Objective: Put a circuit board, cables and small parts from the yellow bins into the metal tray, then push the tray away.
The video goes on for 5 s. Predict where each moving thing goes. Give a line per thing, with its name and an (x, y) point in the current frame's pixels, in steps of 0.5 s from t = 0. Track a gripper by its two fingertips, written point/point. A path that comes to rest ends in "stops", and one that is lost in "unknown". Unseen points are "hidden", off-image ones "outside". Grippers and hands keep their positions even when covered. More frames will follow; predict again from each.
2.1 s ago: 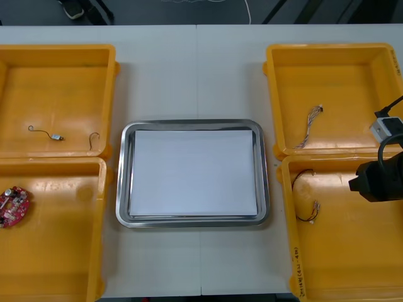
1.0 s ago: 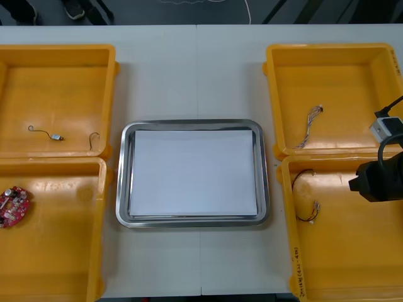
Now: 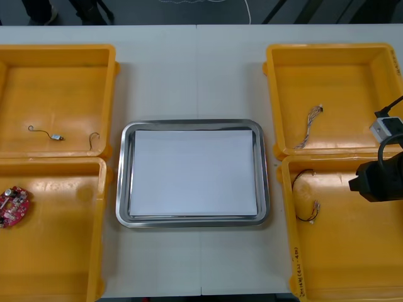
robot's right gripper: (347, 187)/(370, 185) (347, 187)/(370, 185) (347, 187)/(370, 185) (347, 187)/(370, 185) (347, 187)/(370, 185) (347, 187)/(370, 185) (348, 189)/(371, 186) (352, 186)/(376, 191) (341, 188)/(364, 198) (325, 190)/(344, 203) (311, 200)/(329, 212)

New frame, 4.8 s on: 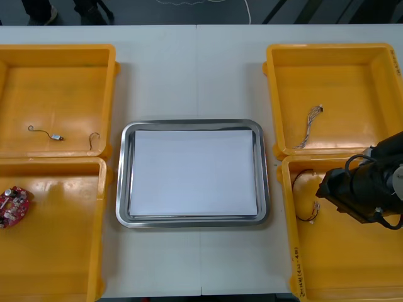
round red circuit board: (12, 207) (12, 207) (12, 207) (12, 207) (12, 207) (11, 206) (11, 208) (10, 214) (23, 221) (34, 227) (42, 230)
multicolored cable harness: (305, 198) (305, 198) (305, 198) (305, 198) (305, 198) (307, 199) (316, 203) (331, 210) (340, 224) (345, 233) (344, 233)
robot's left gripper: outside outside (8, 221)/outside (8, 223)/outside (8, 224)/outside (4, 221)/outside (4, 222)/outside outside (3, 231)/outside (21, 241)/(17, 237) (29, 244)/(23, 239)
robot's right gripper: (314, 196)/(332, 209) (307, 202)/(325, 214) (305, 208)/(323, 220) (300, 212)/(318, 223) (308, 219)/(309, 219) (309, 218)/(309, 218) (326, 221)/(326, 222) (349, 227)/(349, 228) (361, 241)/(361, 241) (363, 248)/(368, 250) (355, 244)/(373, 250)

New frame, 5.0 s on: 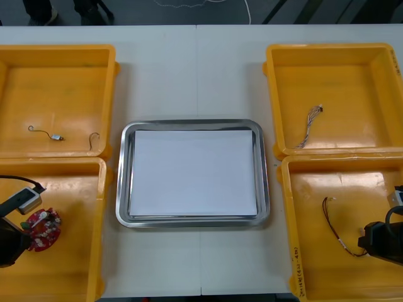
multicolored cable harness: (344, 233) (344, 233) (344, 233) (344, 233) (344, 233) (345, 230) (347, 224) (350, 217) (350, 205) (335, 193) (317, 183)
robot's left gripper: (29, 244)/(23, 239) (25, 249)/(10, 237) outside outside (11, 200)/outside (25, 203)/(6, 218) (33, 204)/(14, 219) (32, 214)/(14, 229) (38, 216)/(20, 231) (35, 221)/(29, 227) (31, 222)/(29, 224)
robot's right gripper: (355, 244)/(373, 250) (355, 245)/(373, 240) (349, 239)/(364, 231) (330, 246)/(344, 238) (332, 248)/(345, 240) (337, 244)/(341, 242) (338, 240)/(338, 240) (346, 227)/(347, 227) (345, 217)/(346, 217) (329, 202)/(330, 202) (306, 190)/(307, 190)

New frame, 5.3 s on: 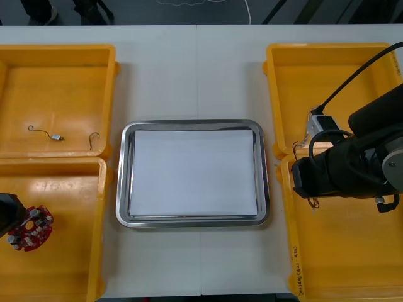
round red circuit board: (31, 228) (15, 228) (18, 198) (44, 176) (82, 176) (120, 175) (139, 179) (147, 185) (155, 192) stops
robot's left gripper: (20, 220)/(17, 223) (1, 225)/outside (5, 179)/(1, 180) (51, 149)/(48, 149) (92, 141)/(88, 141) (122, 151)/(119, 151) (136, 174)/(133, 174) (144, 175)/(141, 175) (151, 178)/(148, 178) (152, 174)/(149, 174) (160, 174)/(140, 174)

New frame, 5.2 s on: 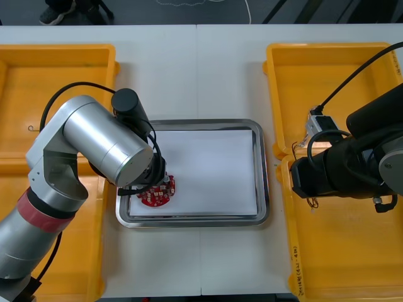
multicolored cable harness: (305, 177) (297, 178) (281, 179) (256, 177) (228, 178) (215, 182) (209, 185) stops
small white component with black wire: (48, 134) hidden hidden (48, 134) (48, 134) (48, 134) (49, 134) (50, 133) (56, 134) (59, 137) (61, 137)
robot's left gripper: (156, 178)/(136, 177) (144, 155)/(122, 156) (121, 135)/(98, 137) (76, 115)/(51, 117) (39, 105)/(13, 110) (26, 118)/(1, 122) (47, 108)/(25, 113) (54, 120)/(34, 125) (65, 127)/(46, 133) (76, 130)/(57, 136) (80, 127)/(62, 133)
robot's right gripper: (297, 186)/(298, 186) (294, 189)/(295, 189) (275, 193)/(276, 192) (261, 187)/(261, 186) (228, 188)/(229, 187) (216, 191)/(216, 190) (209, 192)/(209, 192) (211, 195)/(211, 193) (208, 198)/(211, 181) (218, 188)/(221, 172) (236, 154)/(243, 139)

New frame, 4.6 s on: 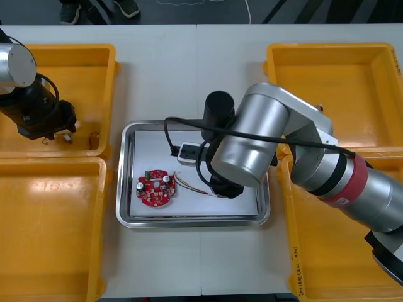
small white component with black wire: (60, 137) (61, 137) (63, 138) (61, 136) (54, 130) (48, 123) (46, 120) (44, 115) (59, 115) (62, 116) (62, 116)
robot's left gripper: (77, 130)/(58, 136) (80, 128)/(62, 134) (80, 130)/(63, 136) (71, 138)/(71, 138) (64, 140)/(64, 140) (54, 118)/(53, 118) (50, 112)/(50, 112) (47, 107)/(46, 107) (53, 102)/(40, 106) (60, 105)/(40, 111) (68, 111)/(49, 113)
robot's right gripper: (221, 183)/(224, 167) (238, 144)/(245, 129) (271, 119)/(280, 105) (307, 111)/(318, 99) (328, 108)/(341, 98) (329, 108)/(344, 103) (320, 108)/(337, 107) (311, 111)/(326, 111) (303, 119)/(318, 121) (299, 126)/(314, 128) (295, 127)/(309, 129)

